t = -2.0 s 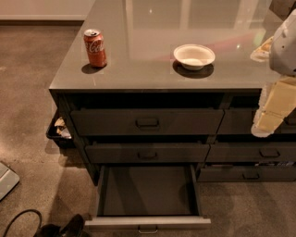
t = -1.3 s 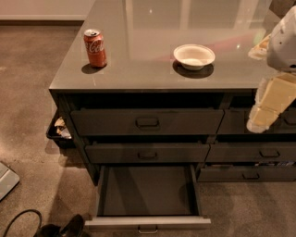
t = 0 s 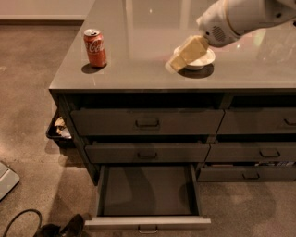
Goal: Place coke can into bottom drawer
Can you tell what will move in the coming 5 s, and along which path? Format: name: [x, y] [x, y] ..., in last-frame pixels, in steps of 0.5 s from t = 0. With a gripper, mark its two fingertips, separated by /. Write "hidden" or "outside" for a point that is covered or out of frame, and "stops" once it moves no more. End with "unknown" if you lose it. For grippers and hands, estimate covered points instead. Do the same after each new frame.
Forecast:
robot gripper: [169, 68]/[198, 22] [155, 58]/[189, 17] [153, 57]/[188, 16] [134, 49]/[169, 13] [115, 45]/[148, 11] [104, 45]/[135, 12] [101, 45]/[131, 12] [97, 49]/[125, 17] [91, 53]/[116, 25] [82, 55]/[103, 30] [80, 53]/[97, 32]

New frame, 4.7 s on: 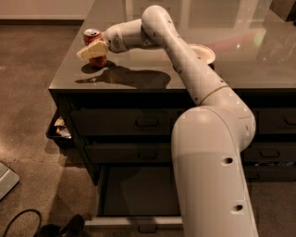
red coke can: [95, 48] [95, 47] [95, 45] [96, 43] [106, 47] [118, 60] [128, 89] [133, 115] [131, 121] [132, 125] [137, 147]
robot gripper: [79, 55]/[99, 31] [80, 51]/[96, 32] [82, 47]/[93, 33] [84, 44]/[94, 32] [93, 48]/[103, 34] [105, 61]/[116, 47] [115, 90]/[125, 76] [120, 116]/[129, 103] [119, 122]/[128, 109] [120, 127]/[128, 114] [127, 149]/[135, 136]

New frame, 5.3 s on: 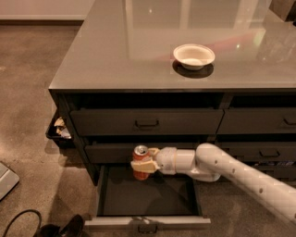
red coke can: [142, 163] [139, 178] [139, 184] [138, 187] [136, 186] [135, 185] [138, 183] [140, 185] [143, 188] [145, 192] [145, 194]
robot gripper: [132, 164]/[140, 153] [130, 178]/[139, 168] [129, 184]/[138, 175] [129, 186]/[138, 178] [127, 187]/[136, 178] [126, 187]/[134, 177] [129, 185]/[137, 175] [132, 188]/[139, 178] [135, 192]/[142, 182] [137, 196]/[144, 186] [137, 199]/[144, 189]

